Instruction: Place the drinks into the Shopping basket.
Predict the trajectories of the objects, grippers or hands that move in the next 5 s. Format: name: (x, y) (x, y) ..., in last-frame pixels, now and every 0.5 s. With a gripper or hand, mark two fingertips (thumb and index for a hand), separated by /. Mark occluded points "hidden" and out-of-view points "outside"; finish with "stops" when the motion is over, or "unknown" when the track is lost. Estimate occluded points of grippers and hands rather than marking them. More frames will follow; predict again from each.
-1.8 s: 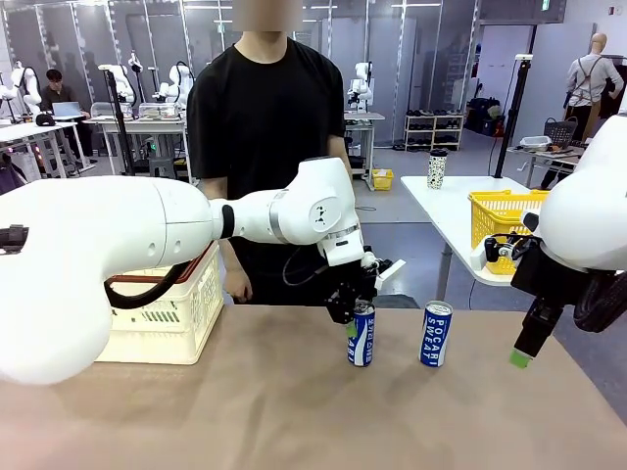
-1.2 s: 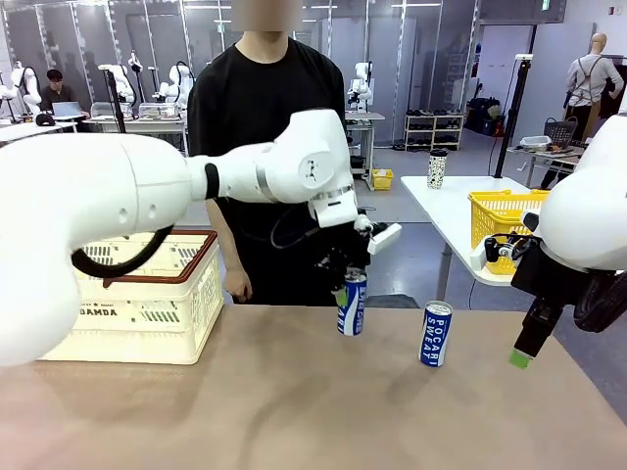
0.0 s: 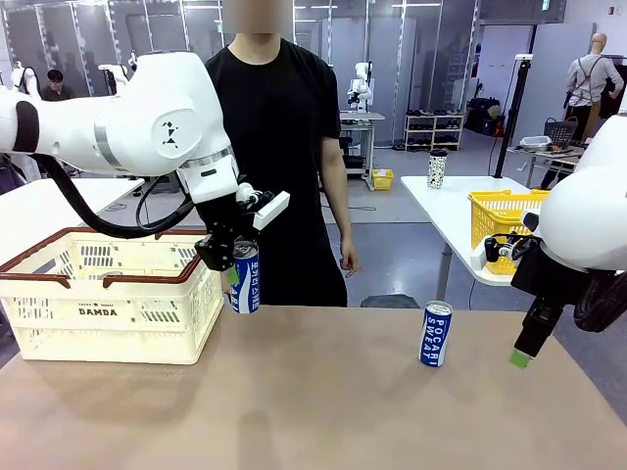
blue Pocari Sweat can: (244, 277) (248, 279) (227, 258) (171, 233) (115, 213) (77, 226) (72, 233) (70, 235) (67, 244) (78, 253) (85, 268)
robot's left gripper: (236, 279)/(252, 261) (240, 280)/(256, 263) (221, 263)/(237, 246) (174, 227)/(186, 208) (108, 216)/(117, 196) (69, 230)/(74, 212) (63, 238)/(67, 221) (65, 240)/(69, 222) (59, 242)/(60, 226) (71, 251)/(73, 237) (77, 265)/(82, 251)

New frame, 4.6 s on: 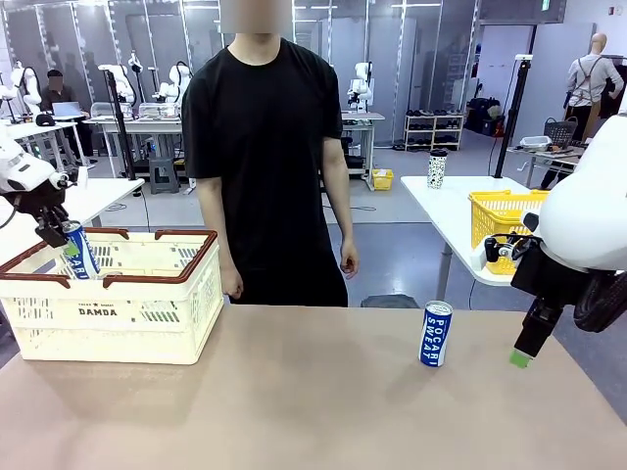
blue Pocari Sweat can: (80, 255) (85, 271) (86, 284) (91, 292) (94, 295) (97, 297) stops
robot's left gripper: (73, 252)/(75, 239) (76, 268)/(81, 254) (76, 282)/(84, 267) (79, 290)/(88, 275) (85, 296)/(94, 283) (85, 300)/(99, 279) (81, 301)/(96, 279) (76, 292)/(91, 269) (72, 281)/(87, 257) stops

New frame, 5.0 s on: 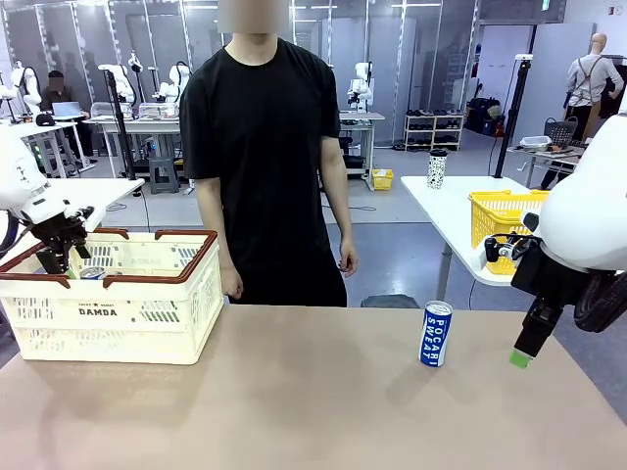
robot's left gripper: (72, 281)/(87, 258) (61, 256)/(77, 231) (30, 262)/(53, 233) (9, 279)/(39, 245) (14, 287)/(48, 254) stops
robot's right gripper: (532, 333)/(517, 363) (532, 333)/(517, 363) (532, 333)/(517, 363) (532, 333)/(517, 363) (532, 333)/(517, 363) (510, 299)/(498, 332) (470, 267)/(457, 293) (456, 265)/(440, 288) (456, 267)/(440, 289) (450, 286)/(436, 307) (446, 301)/(433, 321)

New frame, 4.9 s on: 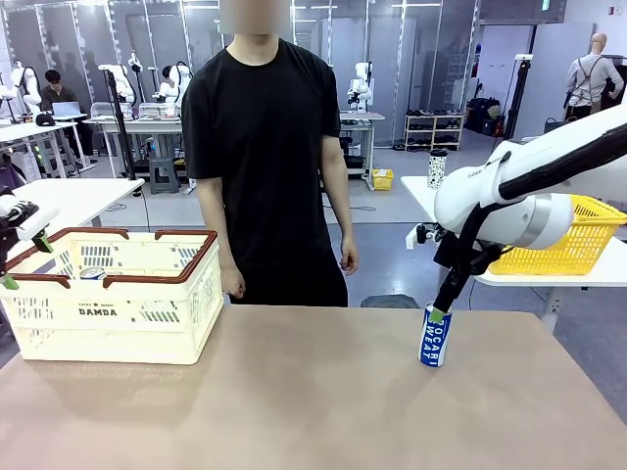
blue Pocari Sweat can: (435, 334) (435, 334) (435, 334) (435, 334) (436, 331) (438, 329) (443, 298) (447, 282) (446, 283) (419, 292) (378, 308)
robot's right gripper: (447, 299)/(434, 319) (444, 308)/(432, 326) (440, 316)/(430, 333) (437, 320)/(428, 335) (438, 324)/(431, 337) (440, 322)/(434, 334) (445, 291)/(437, 306) (451, 269)/(441, 287) (450, 273)/(440, 291) (429, 279)/(421, 299) (358, 293)/(354, 315)

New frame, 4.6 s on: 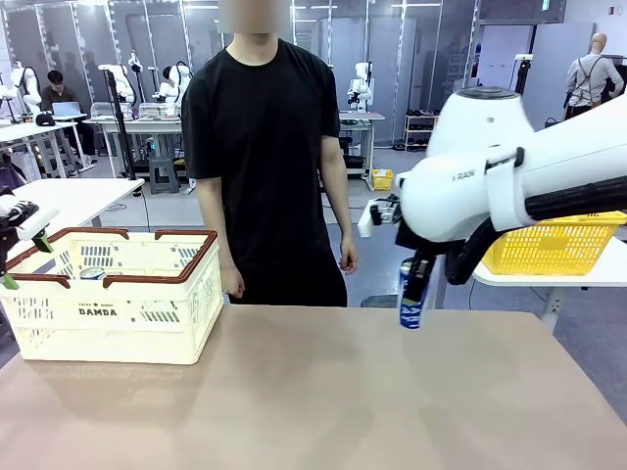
blue Pocari Sweat can: (412, 294) (369, 311) (326, 328) (318, 337) (319, 343) stops
robot's right gripper: (414, 282)/(407, 302) (347, 296)/(344, 318) (320, 316)/(318, 337) (319, 329)/(318, 350) (318, 334)/(318, 355) (319, 327)/(318, 358) (320, 323)/(320, 356) (328, 312)/(327, 345) (352, 304)/(351, 335) (414, 291)/(411, 326) (474, 295)/(469, 334)

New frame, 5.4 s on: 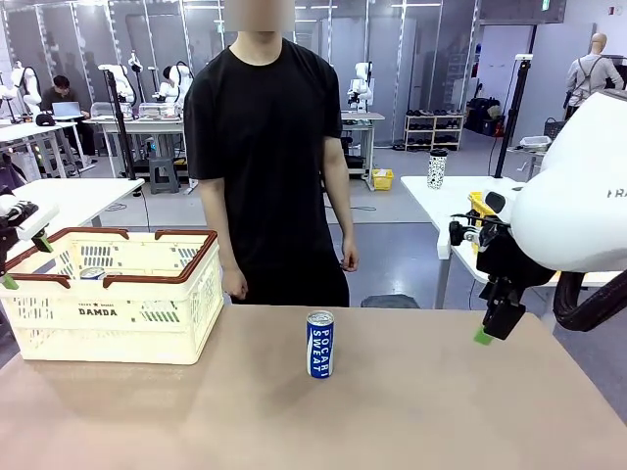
hand on the left: (247, 293)/(241, 299) (246, 292)/(240, 298) (248, 292)/(242, 298) (252, 293)/(246, 299) (255, 294)/(249, 299) (250, 293)/(244, 298) (248, 292)/(242, 298) (251, 292)/(245, 298) (260, 291)/(254, 297) (271, 291)/(265, 297) (283, 292)/(277, 298)
hand on the right: (343, 264)/(346, 271) (341, 263)/(345, 271) (342, 263)/(346, 270) (348, 263)/(352, 271) (351, 263)/(354, 271) (345, 263)/(348, 271) (343, 263)/(346, 271) (346, 263)/(350, 270) (355, 263)/(358, 271) (369, 265)/(372, 273) (383, 268)/(386, 276)
robot's left gripper: (13, 286)/(47, 253) (26, 284)/(60, 250) (107, 276)/(140, 242) (130, 283)/(163, 250) (134, 284)/(167, 250) (211, 282)/(239, 247) (293, 293)/(312, 261) (317, 293)/(333, 263) (313, 292)/(329, 262) (318, 315)/(334, 285) (313, 330)/(328, 301)

